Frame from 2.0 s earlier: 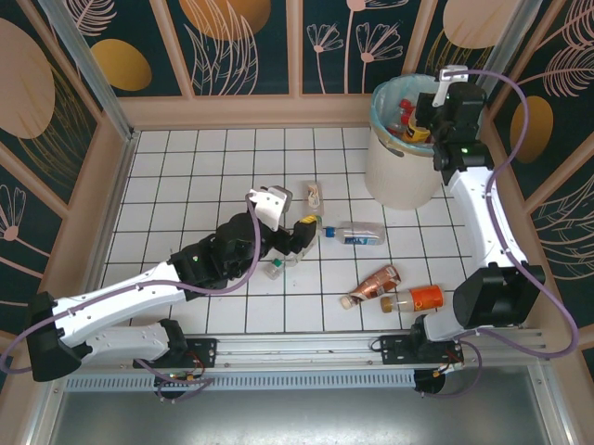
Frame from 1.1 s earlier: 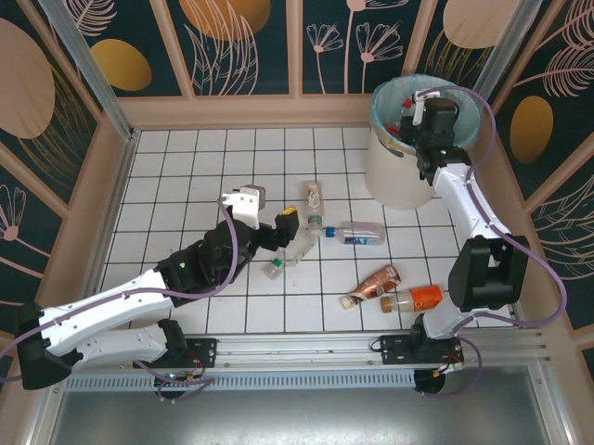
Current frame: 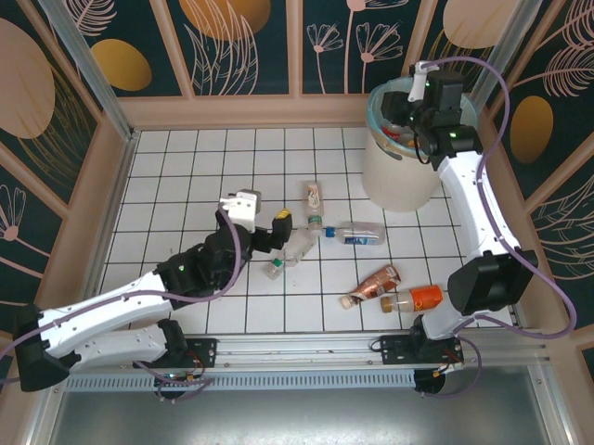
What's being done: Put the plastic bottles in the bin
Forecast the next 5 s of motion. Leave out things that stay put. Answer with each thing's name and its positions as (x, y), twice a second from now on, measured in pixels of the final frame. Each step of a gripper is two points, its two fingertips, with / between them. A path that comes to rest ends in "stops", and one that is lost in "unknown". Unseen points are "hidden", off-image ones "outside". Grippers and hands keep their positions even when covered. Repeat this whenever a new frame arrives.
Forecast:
clear bottle with green cap: (294, 250) (294, 250) (294, 250) (294, 250) (293, 247) (286, 230) (279, 213) (268, 204) (263, 201) (264, 195) (286, 162)
robot's left gripper: (245, 202)/(284, 210) (272, 194)/(308, 206) (283, 219)/(313, 231) (283, 228)/(310, 240) (287, 233)/(311, 246) (290, 238)/(307, 247) (279, 203)/(297, 213) (258, 192)/(277, 204) (257, 193)/(276, 205) (251, 188)/(276, 204) (240, 180)/(275, 202)
robot's right gripper: (388, 98)/(405, 99) (384, 104)/(404, 102) (382, 145)/(400, 145) (378, 152)/(396, 153) (378, 163)/(396, 163) (377, 163)/(395, 163) (331, 171)/(349, 166) (273, 203)/(292, 189) (259, 204)/(277, 190) (257, 199)/(270, 189) (287, 155)/(303, 147)

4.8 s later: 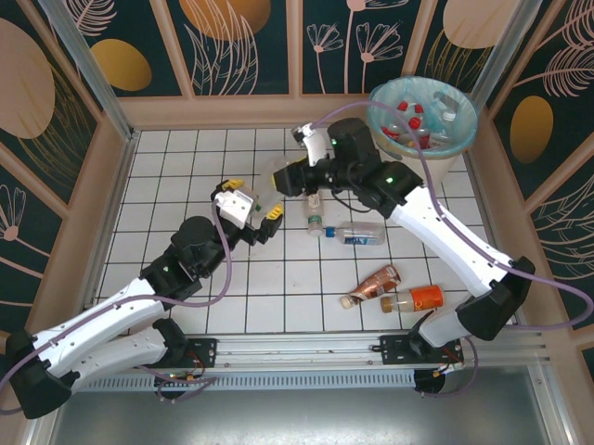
clear bottle with green cap: (268, 185) (313, 127) (381, 87) (426, 87) (416, 129) (411, 140) hidden hidden hidden hidden hidden
robot's left gripper: (245, 183)/(278, 203) (236, 177)/(273, 198) (217, 172)/(257, 186) (216, 176)/(256, 187) (217, 178)/(256, 187) (218, 181)/(257, 190) (215, 182)/(254, 190) (211, 183)/(250, 190) (205, 188)/(244, 194) (225, 187)/(263, 193) (300, 205)/(326, 222)
robot's right gripper: (273, 178)/(287, 169) (310, 125)/(329, 118) (383, 67)/(410, 63) (424, 92)/(448, 93) (405, 129)/(425, 131) (399, 133)/(418, 133) (391, 130)/(416, 129) (393, 99)/(406, 99) (386, 130)/(396, 131) (390, 102)/(410, 105) (417, 135)/(441, 138)

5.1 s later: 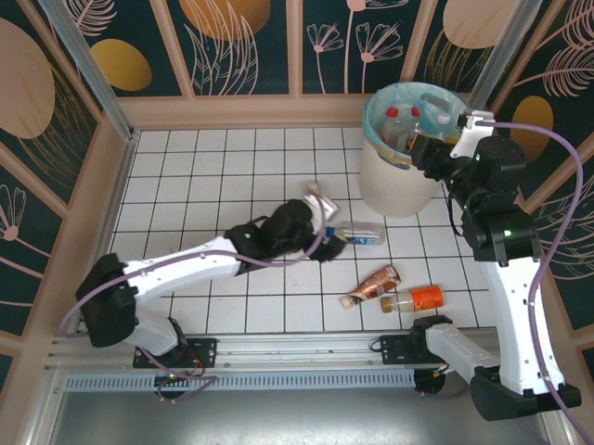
brown-label bottle: (373, 286) (373, 286) (370, 285) (368, 280) (364, 265) (353, 236) (336, 209) (318, 181) (324, 183) (332, 169) (390, 141)
robot's left gripper: (318, 216)/(341, 237) (357, 261)/(370, 289) (357, 268)/(368, 293) (354, 272)/(362, 292) (349, 270)/(356, 285) (344, 218)/(355, 232) (317, 196)/(328, 204) (312, 193)/(323, 202) (316, 197)/(326, 207) (302, 189)/(329, 213) (268, 186)/(300, 207)
robot's right gripper: (421, 136)/(446, 139) (432, 140)/(460, 143) (433, 141)/(462, 144) (433, 142)/(462, 145) (433, 141)/(462, 144) (399, 135)/(423, 129) (367, 161)/(379, 136) (326, 178)/(336, 151) (317, 180)/(321, 161) (325, 159)/(334, 142) (425, 61)/(452, 59)

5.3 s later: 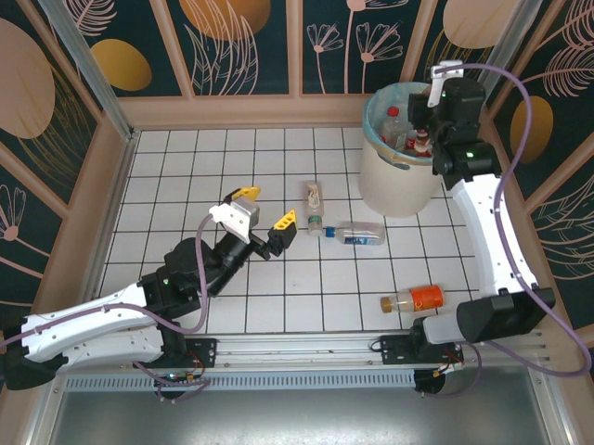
brown-label bottle: (424, 124) (424, 132) (424, 139) (424, 145) stops
orange-label bottle: (414, 299) (414, 299) (414, 299) (414, 299) (414, 299) (414, 299) (414, 299) (415, 301) (417, 300) (413, 286) (406, 265)
robot's left gripper: (260, 190)/(293, 210) (261, 191)/(297, 212) (265, 194)/(300, 215) (258, 199)/(294, 216) (334, 223)/(356, 247) (372, 271)/(382, 300) (385, 276)/(393, 304) (391, 285)/(397, 311) (392, 290)/(395, 306) (390, 292)/(392, 302) (380, 276)/(383, 287)
robot's right gripper: (420, 96)/(443, 95) (412, 123)/(440, 124) (425, 127)/(437, 129) (420, 120)/(439, 125) (446, 121)/(476, 127) (451, 155)/(483, 161) (453, 155)/(488, 160) (454, 156)/(491, 161) (456, 156)/(493, 161) (456, 156)/(492, 161) (456, 145)/(491, 150)

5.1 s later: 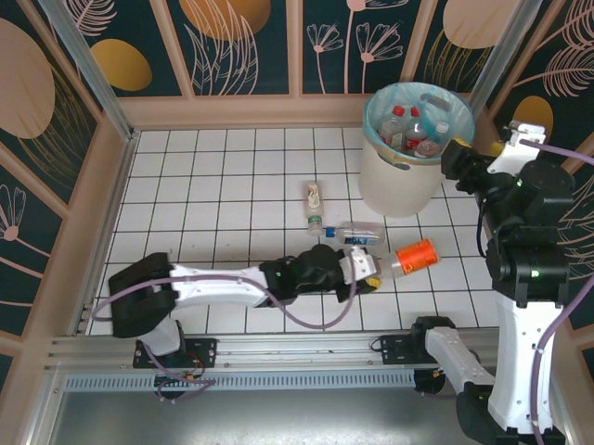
orange-label bottle: (405, 261) (373, 212) (348, 174) (351, 178) (380, 132) hidden hidden hidden hidden (415, 127) (415, 127)
robot's left gripper: (375, 267)/(378, 278) (330, 206)/(340, 216) (327, 202)/(337, 212) (329, 205)/(338, 215) (304, 191)/(335, 221) (290, 196)/(323, 219) (281, 196)/(317, 217) (284, 198)/(321, 219) (283, 195)/(321, 213) (268, 178)/(305, 180) (293, 193)/(323, 194)
robot's right gripper: (456, 140)/(491, 145) (419, 126)/(445, 112) (388, 140)/(398, 123) (348, 161)/(352, 147) (360, 135)/(371, 124) (413, 51)/(440, 52) (432, 89)/(455, 88) (426, 101)/(458, 98) (406, 103)/(432, 100) (360, 124)/(392, 117) (364, 160)/(395, 155)

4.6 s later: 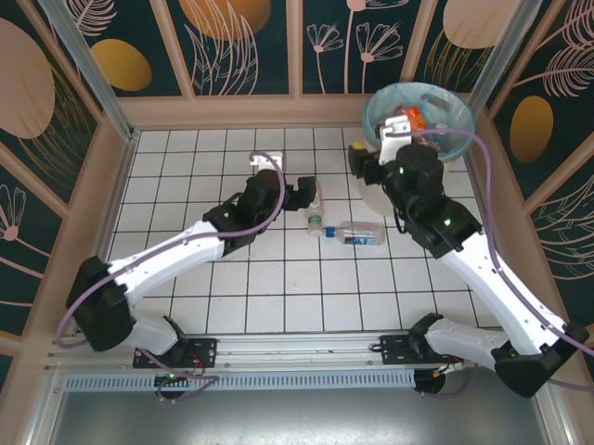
clear bottle with cream label: (314, 207) (310, 207) (306, 207) (298, 201) (286, 186) (280, 183) (279, 179) (280, 171) (327, 129) (386, 82) hidden
robot's left gripper: (273, 178)/(308, 178) (293, 200)/(322, 201) (296, 209)/(317, 211) (289, 201)/(308, 204) (278, 185)/(295, 193) (274, 182)/(289, 191) (273, 178)/(288, 189) (267, 175)/(284, 186) (235, 165)/(268, 180) (239, 168)/(271, 180) (242, 170)/(272, 180)
robot's right gripper: (357, 143)/(388, 136) (366, 159)/(398, 153) (358, 163)/(391, 154) (336, 165)/(366, 155) (315, 155)/(341, 140) (306, 158)/(329, 141) (275, 172)/(295, 151) (265, 172)/(278, 158) (290, 119)/(310, 107) (405, 67)/(435, 63) (407, 89)/(432, 84)

